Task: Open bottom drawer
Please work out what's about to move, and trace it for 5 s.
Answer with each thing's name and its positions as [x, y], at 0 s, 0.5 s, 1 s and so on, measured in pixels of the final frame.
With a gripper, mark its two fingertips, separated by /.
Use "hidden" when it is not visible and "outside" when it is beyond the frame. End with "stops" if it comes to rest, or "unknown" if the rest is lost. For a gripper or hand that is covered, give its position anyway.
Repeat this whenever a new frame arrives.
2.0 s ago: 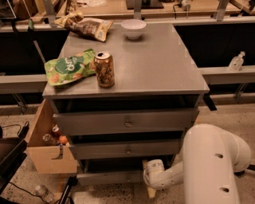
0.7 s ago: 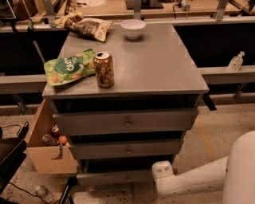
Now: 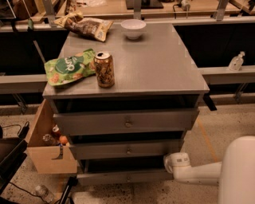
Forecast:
gray wooden drawer: [127, 170] [127, 170] [127, 170] [127, 170] [127, 171] [127, 171] [127, 171] [127, 171] [127, 171] [127, 174] [127, 175]
robot gripper: [166, 158]/[167, 169] [164, 157]/[164, 161] [162, 158]/[163, 161] [154, 162]/[155, 165] [150, 165]/[151, 168] [150, 165]/[151, 169] [150, 165]/[151, 169] [150, 165]/[151, 170] [150, 166]/[151, 171] [150, 159]/[152, 176] [150, 159]/[152, 178]

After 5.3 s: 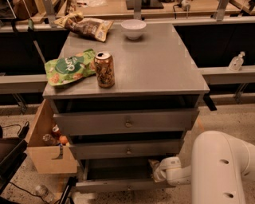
robot gripper: [149, 161]/[152, 177] [150, 164]/[152, 175] [151, 166]/[151, 171] [150, 167]/[151, 170] [149, 169]/[150, 173] [149, 172]/[150, 176] [149, 175]/[150, 179] [148, 175]/[149, 179] [146, 168]/[147, 172] [145, 167]/[146, 171] [143, 171]/[144, 175]

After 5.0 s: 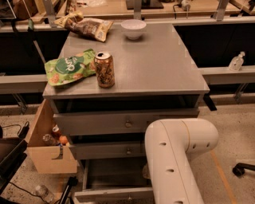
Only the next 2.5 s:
gray wooden drawer: [127, 180] [128, 182] [128, 183] [128, 187] [128, 188] [128, 189]
robot gripper: [143, 171]/[144, 175] [141, 183]/[142, 187] [140, 186]/[141, 190] [139, 192]/[140, 196] [138, 194]/[140, 198] [138, 195]/[139, 199]

